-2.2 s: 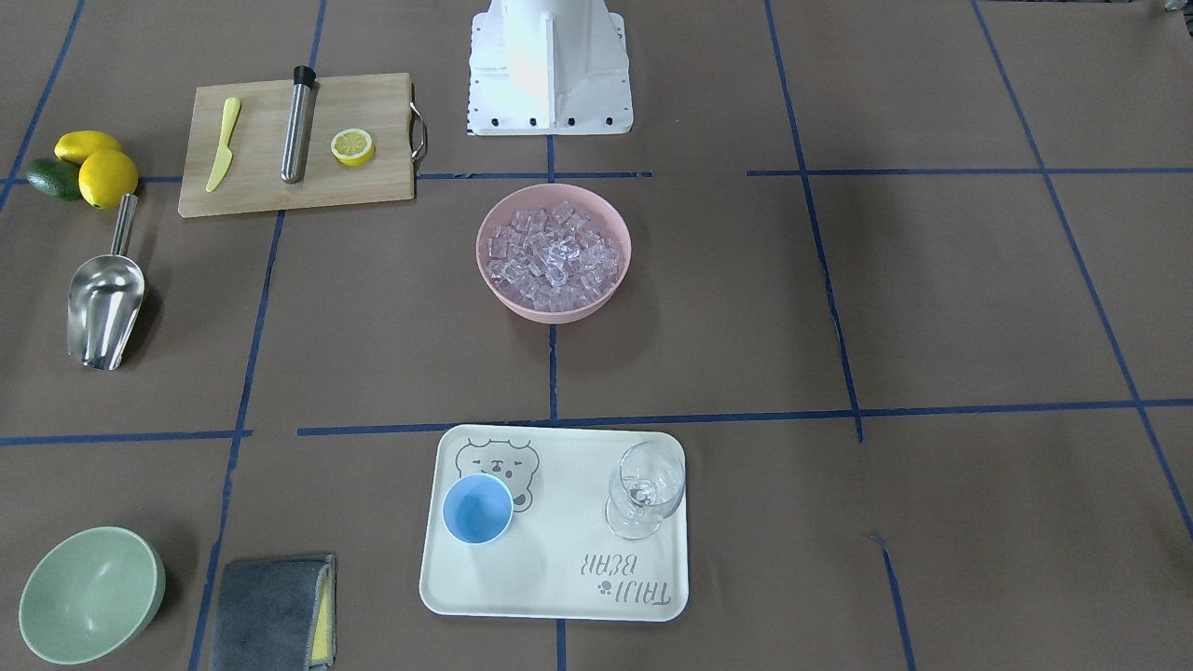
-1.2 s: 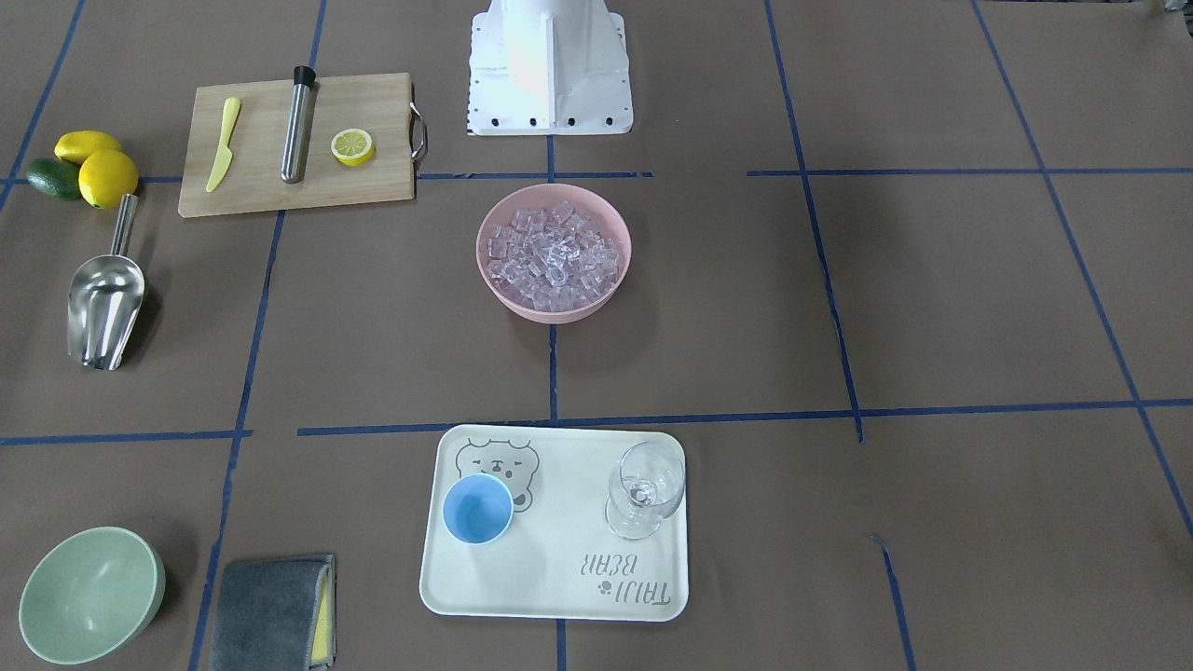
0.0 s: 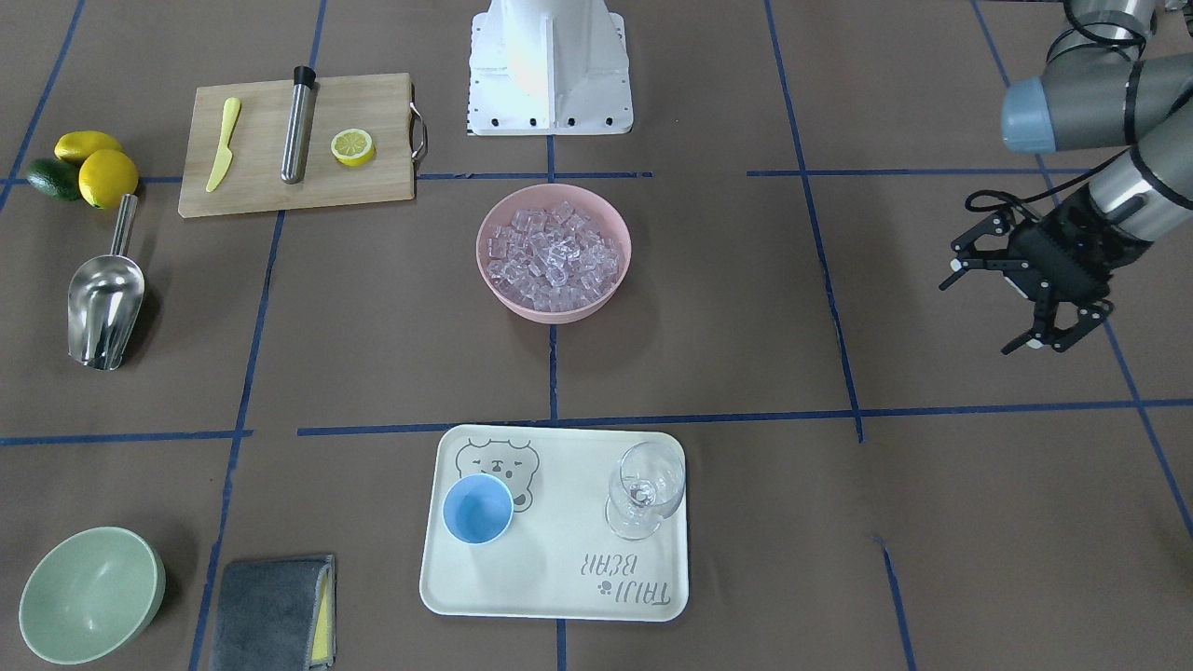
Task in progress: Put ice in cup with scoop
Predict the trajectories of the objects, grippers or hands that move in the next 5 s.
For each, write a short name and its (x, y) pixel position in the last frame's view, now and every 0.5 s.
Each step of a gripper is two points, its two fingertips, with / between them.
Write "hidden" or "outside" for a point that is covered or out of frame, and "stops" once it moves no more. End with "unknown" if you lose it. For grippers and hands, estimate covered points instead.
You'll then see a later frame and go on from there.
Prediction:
metal scoop: (106, 295) (106, 295) (106, 295) (108, 294) (112, 293) (116, 293) (131, 291) (145, 289) (200, 293) (263, 298) (311, 288)
robot's left gripper: (1000, 346)/(943, 288) (913, 334)/(870, 274) (902, 330)/(858, 270) (901, 330)/(858, 271) (902, 332)/(859, 273) (903, 333)/(860, 274) (900, 332)/(856, 272) (894, 332)/(851, 271) (893, 331)/(849, 271) (883, 332)/(841, 271) (850, 328)/(811, 266)
robot's right gripper: outside (103, 254)/(38, 260) (138, 230)/(72, 235) (161, 233)/(97, 239) (155, 239)/(118, 242) (144, 239)/(129, 240) (143, 233)/(127, 235) (159, 243)/(142, 250) (209, 261)/(191, 270) (265, 246)/(246, 256) (305, 231)/(288, 242)

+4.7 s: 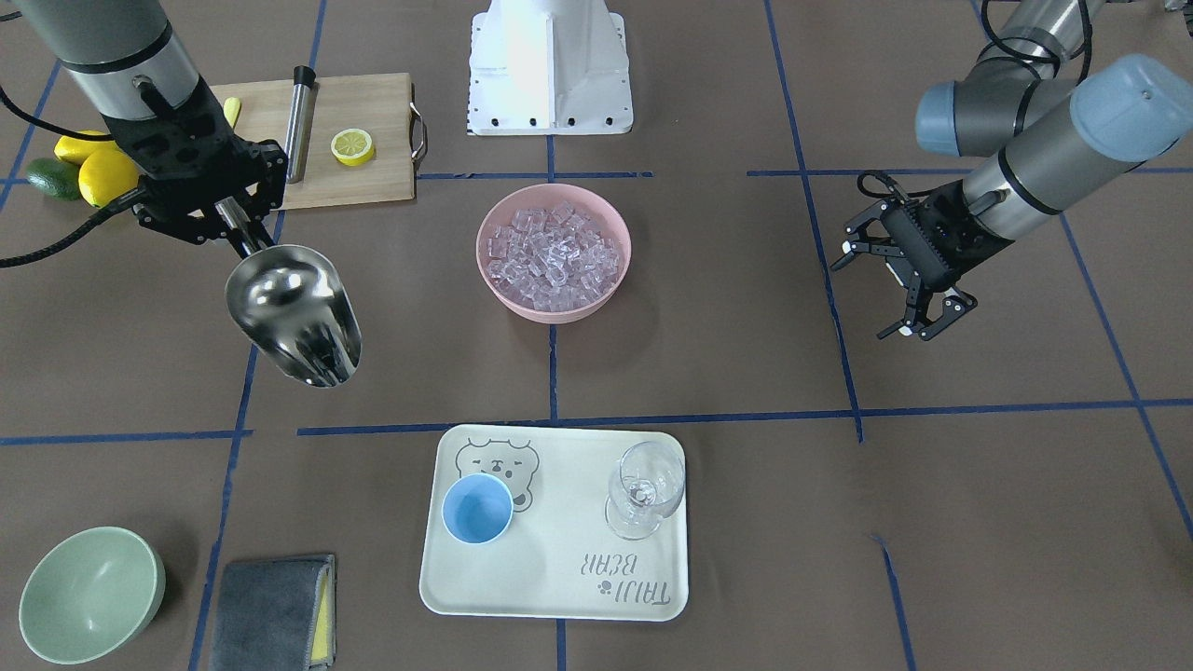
metal scoop: (285, 300) (325, 281) (363, 261) (381, 237) (399, 216) (410, 213) (421, 210) (436, 205) (452, 199) stops
robot's left gripper: (876, 332)/(834, 271) (831, 323)/(794, 261) (754, 304)/(731, 243) (695, 285)/(684, 226) (660, 282)/(651, 227) (643, 282)/(634, 227) (636, 281)/(627, 226) (634, 280)/(625, 225) stops
robot's right gripper: (280, 239)/(261, 249) (313, 229)/(296, 240) (301, 212)/(287, 224) (306, 193)/(295, 206) (318, 183)/(309, 196) (328, 172)/(320, 185) (345, 172)/(338, 185) (388, 164)/(382, 178) (400, 152)/(395, 166) stops

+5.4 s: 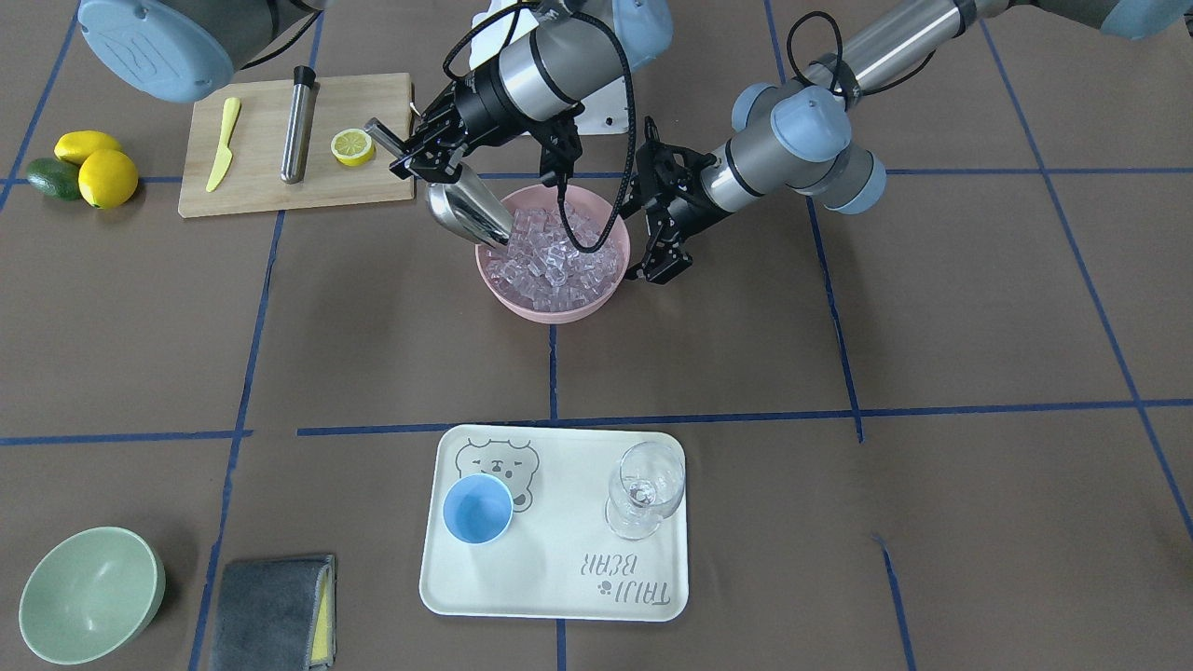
metal scoop: (459, 199) (465, 210) (471, 220) (475, 227) (477, 231) (482, 230) (486, 230) (490, 231) (494, 233) (497, 236) (503, 237)
robot's right gripper: (401, 161)/(398, 174) (414, 178)/(411, 192) (418, 196)/(416, 208) (405, 204)/(403, 216) (414, 214)/(412, 226) (418, 212)/(415, 224) (410, 210)/(408, 222) (422, 216)/(420, 228) (437, 217)/(434, 229) stops

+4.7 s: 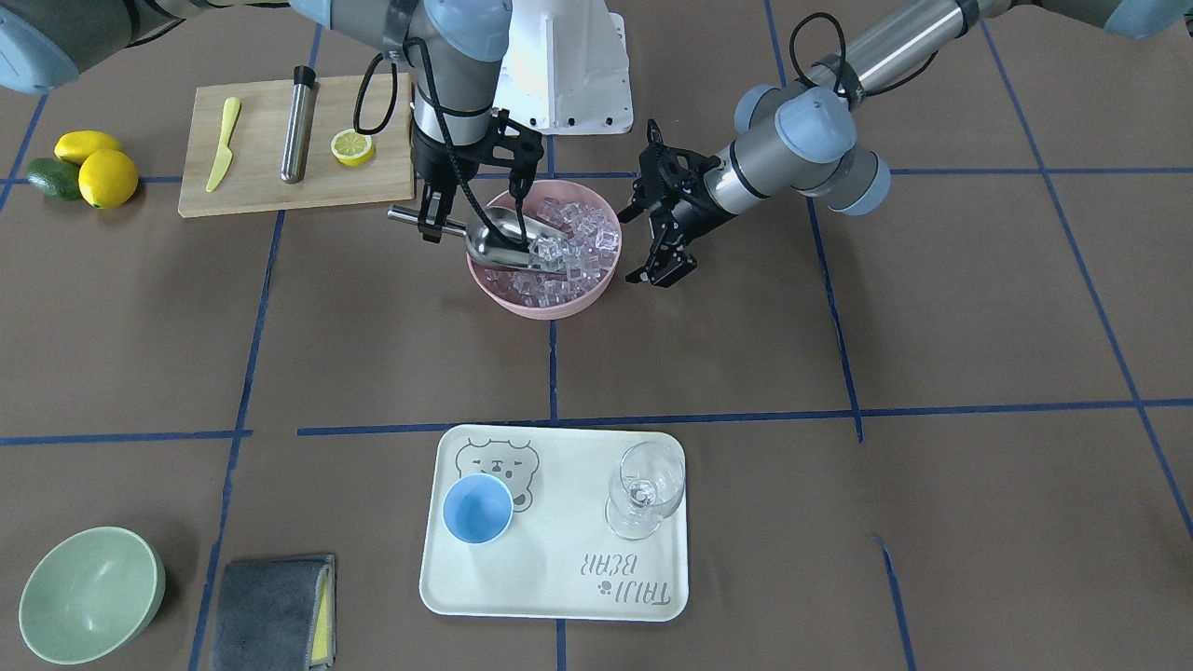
metal scoop: (498, 237) (505, 237) (513, 237) (513, 239) (513, 241) (512, 242) (502, 235) (483, 236) (444, 255) (403, 292) (396, 337)
portion of clear ice cubes: (552, 250) (557, 249) (561, 248) (558, 249) (555, 250) (551, 251) (528, 246) (500, 248) (459, 268) (418, 307) (409, 353)
robot's left gripper: (630, 279)/(620, 224) (632, 281)/(622, 226) (634, 284)/(623, 228) (637, 287)/(626, 232) (640, 294)/(628, 239) (642, 297)/(629, 242) (646, 300)/(632, 245) (684, 329)/(663, 273) (789, 363)/(752, 307) (952, 388)/(888, 339) (1085, 381)/(1006, 340)
robot's right gripper: (435, 227)/(432, 239) (446, 226)/(443, 238) (451, 230)/(447, 242) (451, 231)/(447, 244) (449, 234)/(445, 247) (441, 238)/(438, 251) (436, 232)/(432, 245) (421, 226)/(416, 241) (382, 240)/(373, 256) (347, 253)/(333, 267) (339, 271)/(323, 283)

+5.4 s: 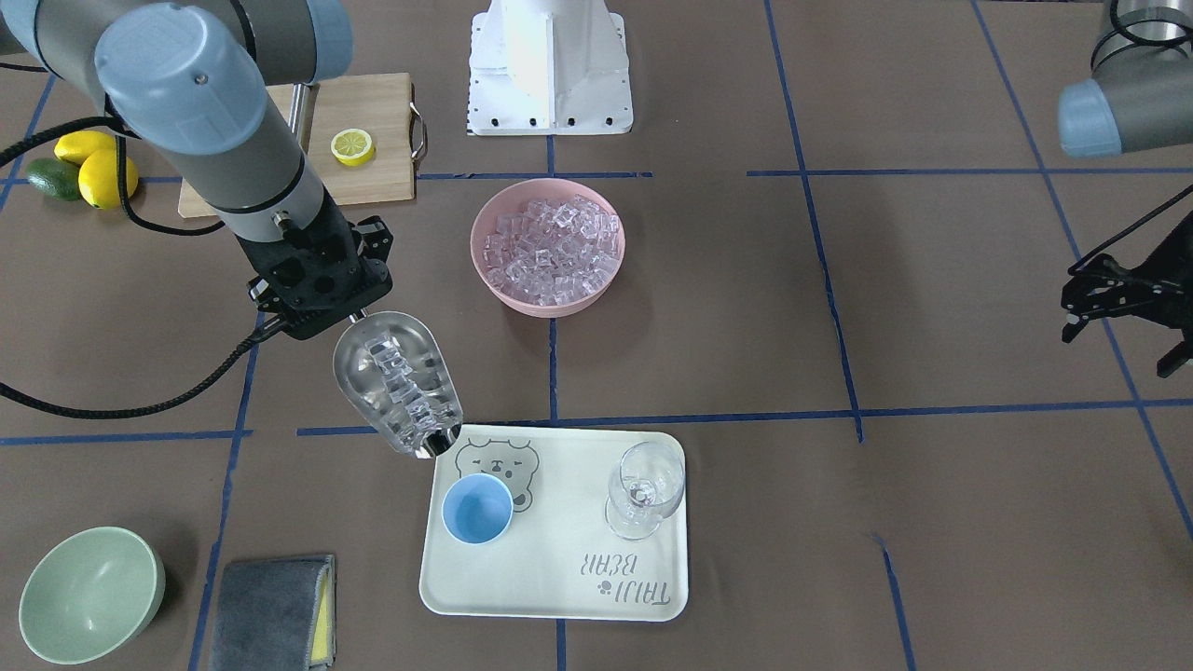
metal scoop: (391, 371) (397, 391) (412, 407) (443, 414) (454, 415) (455, 414) (458, 411) (462, 407) (409, 392) (221, 348) (178, 322)
portion of clear ice cubes: (403, 388) (408, 408) (423, 428) (456, 447) (467, 458) (468, 466) (471, 482) (476, 501) (479, 514) stops
robot's left gripper: (1153, 369)/(1067, 337) outside/(1138, 333) outside/(1142, 333) outside/(1143, 335) outside/(1143, 335) outside/(1144, 335) outside/(1144, 335) outside/(1144, 335) outside/(1143, 335) outside/(1143, 327) outside/(1145, 313)
robot's right gripper: (363, 299)/(346, 309) (373, 326)/(356, 335) (406, 322)/(388, 329) (432, 318)/(414, 323) (432, 308)/(413, 313) (441, 306)/(421, 310) (443, 300)/(423, 304) (448, 296)/(428, 299) (388, 276)/(367, 280) (241, 255)/(219, 256) (128, 218)/(106, 218)

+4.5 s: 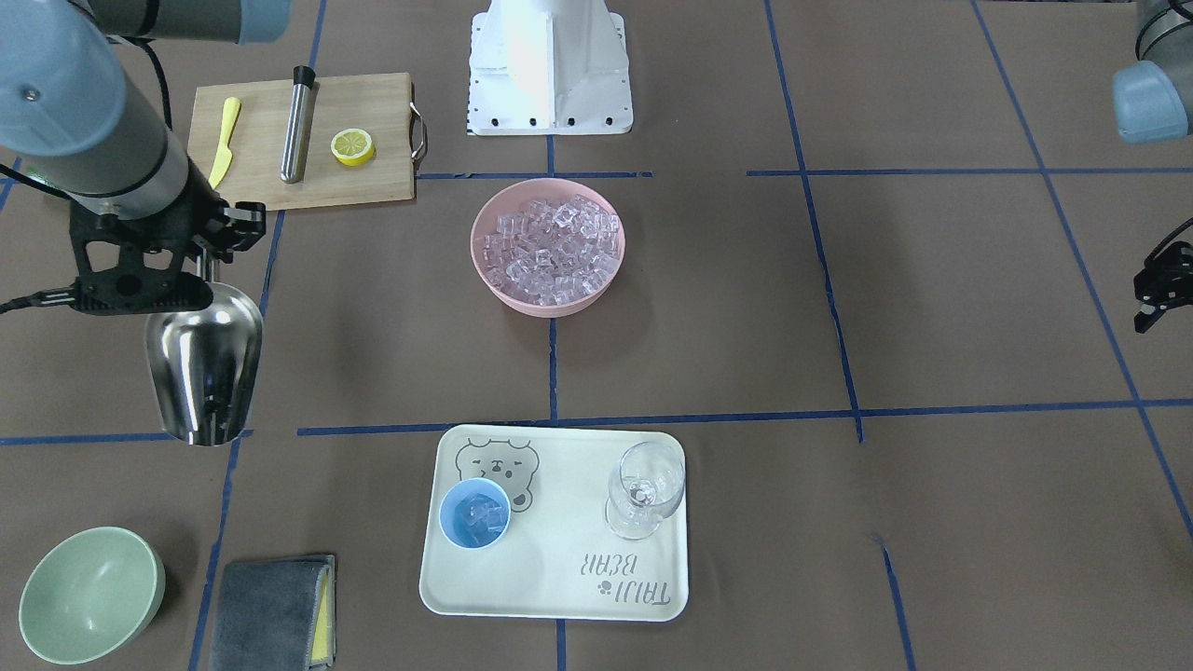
metal scoop: (205, 345) (176, 320) (146, 295) (151, 285) (181, 289) stops
robot's left gripper: outside/(1143, 326) outside/(1145, 313) outside/(1147, 308) outside/(1146, 309) outside/(1145, 310) outside/(1145, 313) outside/(1145, 314) outside/(1148, 312) outside outside outside
robot's right gripper: (230, 254)/(207, 254) (121, 218)/(100, 218) (123, 225)/(105, 224) (197, 220)/(181, 218) (213, 232)/(197, 230) (217, 238)/(201, 236) (231, 239)/(185, 233) (214, 238)/(143, 231) (83, 250)/(1, 259) outside outside

